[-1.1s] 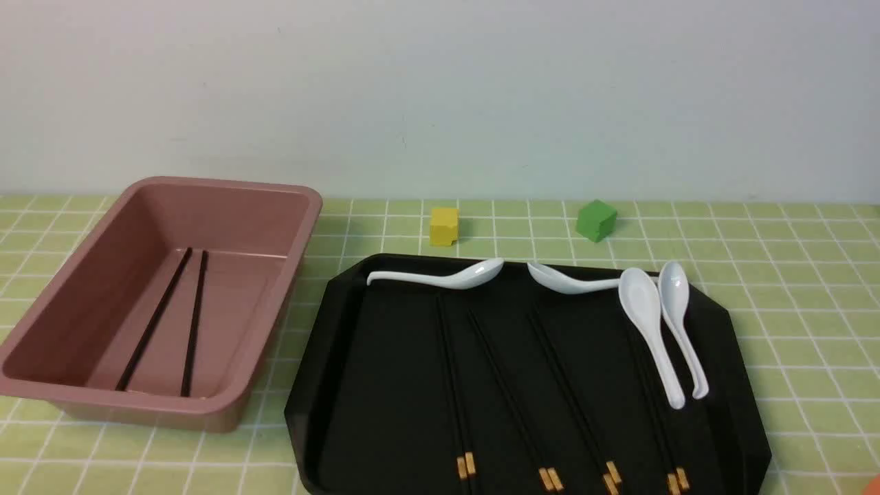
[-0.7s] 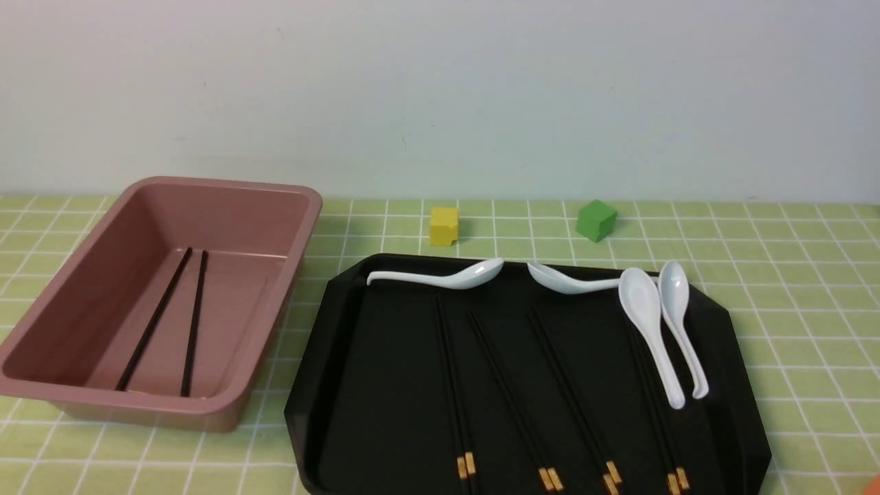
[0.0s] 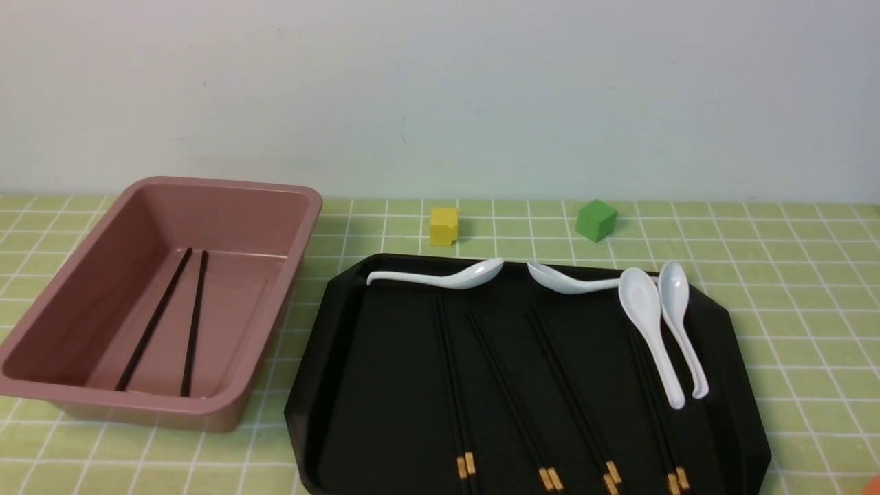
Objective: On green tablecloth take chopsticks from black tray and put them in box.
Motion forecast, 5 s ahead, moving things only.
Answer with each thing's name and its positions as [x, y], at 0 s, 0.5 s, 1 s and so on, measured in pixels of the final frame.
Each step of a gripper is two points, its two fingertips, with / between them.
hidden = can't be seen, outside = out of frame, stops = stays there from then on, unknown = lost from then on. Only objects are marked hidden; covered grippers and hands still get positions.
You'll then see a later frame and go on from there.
black chopstick with gold band: [451, 393] [451, 393] [451, 393] [451, 393] [451, 393] [451, 393] [451, 393] [450, 393] [420, 373] [253, 241] [171, 282]
black chopstick with gold band: [458, 392] [458, 392] [458, 392] [458, 392] [458, 392] [458, 392] [458, 392] [457, 392] [427, 372] [261, 241] [181, 283]
robot's left gripper: outside outside [79, 491]/[71, 479] [124, 449]/[125, 447] outside [314, 457]/[346, 449] [416, 423]/[455, 411] [439, 425]/[474, 415] [443, 422]/[456, 419] [211, 235]/[228, 235] [171, 306]/[189, 303]

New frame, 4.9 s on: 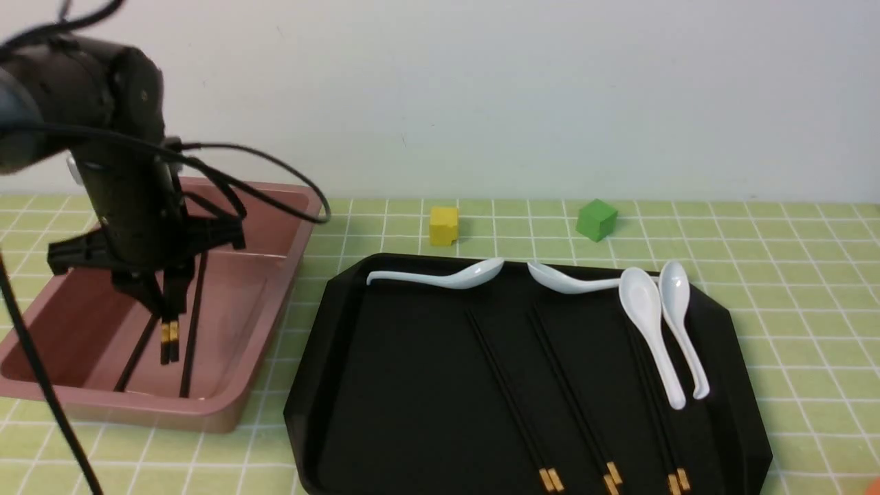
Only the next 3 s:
black chopstick with gold band: [171, 276] [175, 321] [176, 330] stops
black chopstick with gold band: [179, 276] [199, 323] [204, 333] stops
robot's left gripper: [169, 296]/[185, 293] [127, 254]/[153, 251] [21, 308]/[21, 308] outside outside outside outside

